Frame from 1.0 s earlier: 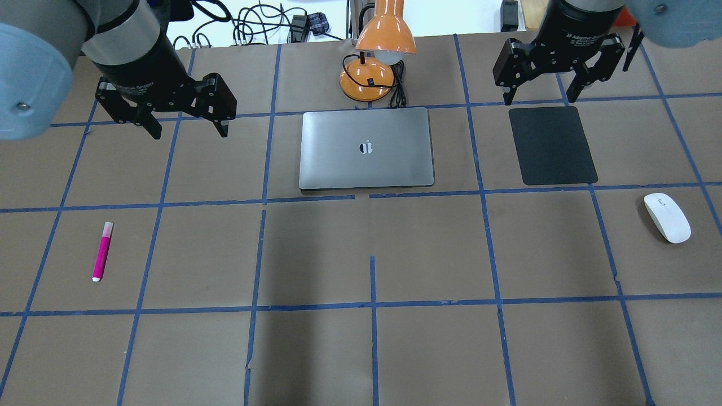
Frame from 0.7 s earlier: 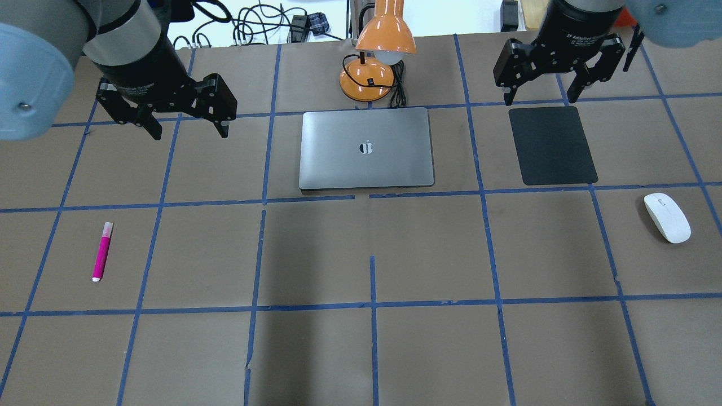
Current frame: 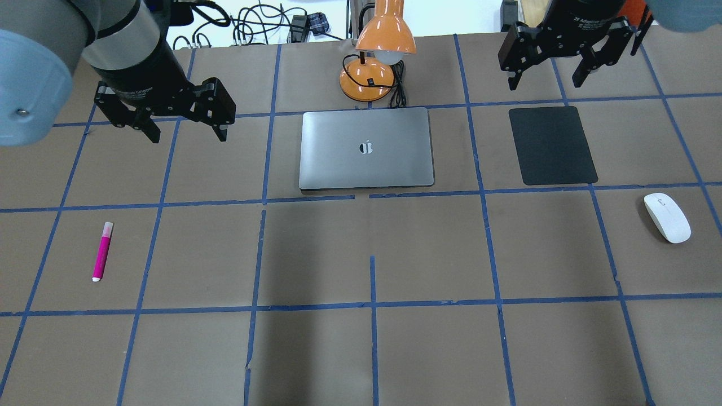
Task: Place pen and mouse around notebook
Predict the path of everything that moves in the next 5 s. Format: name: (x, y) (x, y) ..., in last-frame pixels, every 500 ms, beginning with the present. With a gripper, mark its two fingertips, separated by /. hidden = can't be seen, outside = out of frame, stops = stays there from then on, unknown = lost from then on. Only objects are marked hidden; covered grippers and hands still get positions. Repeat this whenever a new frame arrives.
pink pen: (103, 251) (103, 251) (103, 251) (103, 251) (103, 251) (103, 251) (102, 251) (99, 248) (127, 238) (206, 222) (285, 205)
white computer mouse: (667, 218) (667, 218) (667, 218) (667, 218) (667, 218) (667, 218) (667, 215) (633, 167) (588, 129) (571, 131) (554, 133)
robot's left gripper: (161, 139)/(222, 137) (119, 151)/(183, 149) (56, 201)/(109, 196) (65, 237)/(108, 238) (62, 247)/(102, 246) (75, 247)/(113, 244) (85, 249)/(116, 246) (99, 249)/(106, 249) (103, 228)/(110, 227) (174, 197)/(181, 194) (276, 196)/(280, 190)
robot's right gripper: (513, 87)/(572, 85) (540, 115)/(596, 111) (603, 156)/(650, 150) (646, 212)/(689, 203) (651, 225)/(692, 216) (649, 225)/(689, 217) (655, 223)/(683, 218) (630, 174)/(659, 170) (555, 126)/(582, 124) (539, 135)/(564, 134) (533, 130)/(573, 128)

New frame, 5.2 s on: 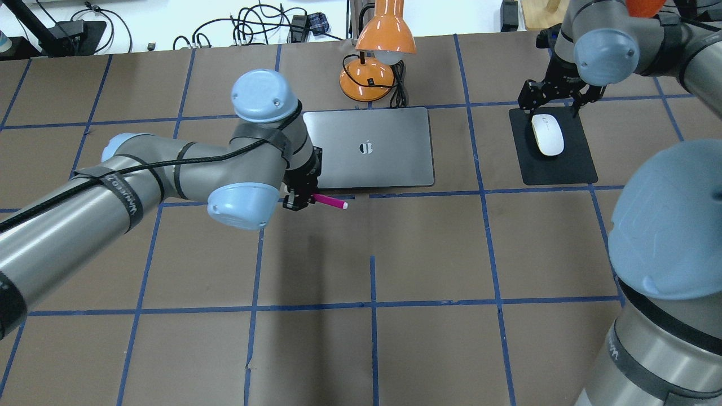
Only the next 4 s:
pink pen: (318, 198) (369, 226) (373, 235) stops
robot's left gripper: (311, 201)/(314, 194) (363, 229)/(365, 222) (367, 241)/(369, 231) (346, 239)/(367, 206) (277, 200)/(322, 178) (181, 171)/(239, 165) (176, 174)/(234, 168) (175, 170)/(233, 164) (173, 168)/(231, 162)
robot's right gripper: (530, 118)/(571, 115) (529, 89)/(576, 83) (504, 81)/(560, 73) (490, 84)/(547, 78) (486, 88)/(542, 84) (488, 88)/(545, 83) (488, 87)/(544, 83) (486, 83)/(542, 78) (483, 83)/(539, 79)

